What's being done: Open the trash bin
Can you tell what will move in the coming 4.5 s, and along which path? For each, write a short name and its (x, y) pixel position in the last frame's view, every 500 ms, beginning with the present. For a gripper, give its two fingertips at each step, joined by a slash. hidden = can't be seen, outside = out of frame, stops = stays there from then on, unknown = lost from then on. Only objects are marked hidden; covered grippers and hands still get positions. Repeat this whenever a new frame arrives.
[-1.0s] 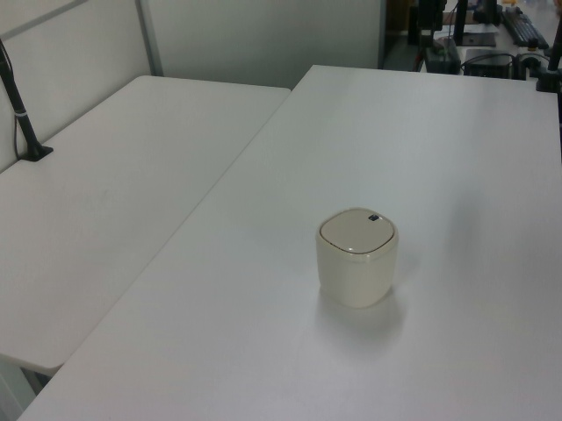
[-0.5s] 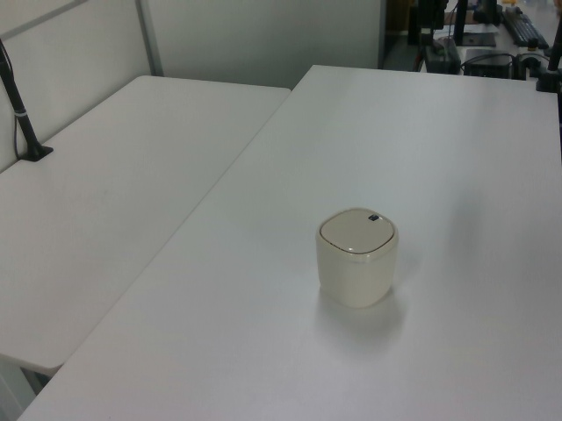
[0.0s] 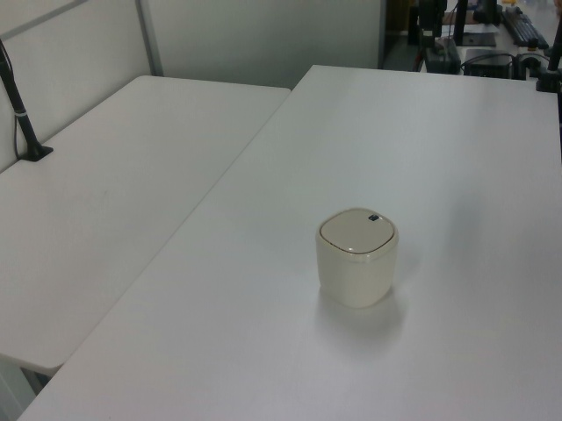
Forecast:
cream trash bin lid: (357, 231) (357, 231) (357, 231) (357, 231) (357, 231) (356, 231) (353, 227) (344, 220) stops
gripper: (436, 36)/(429, 47) (432, 46)/(432, 46) (408, 78)/(408, 79) (388, 150)/(388, 150) (371, 210)/(371, 211) (369, 220)/(369, 221) (360, 192)/(360, 192) (391, 97)/(391, 97) (422, 54)/(422, 54) (427, 46)/(422, 54)

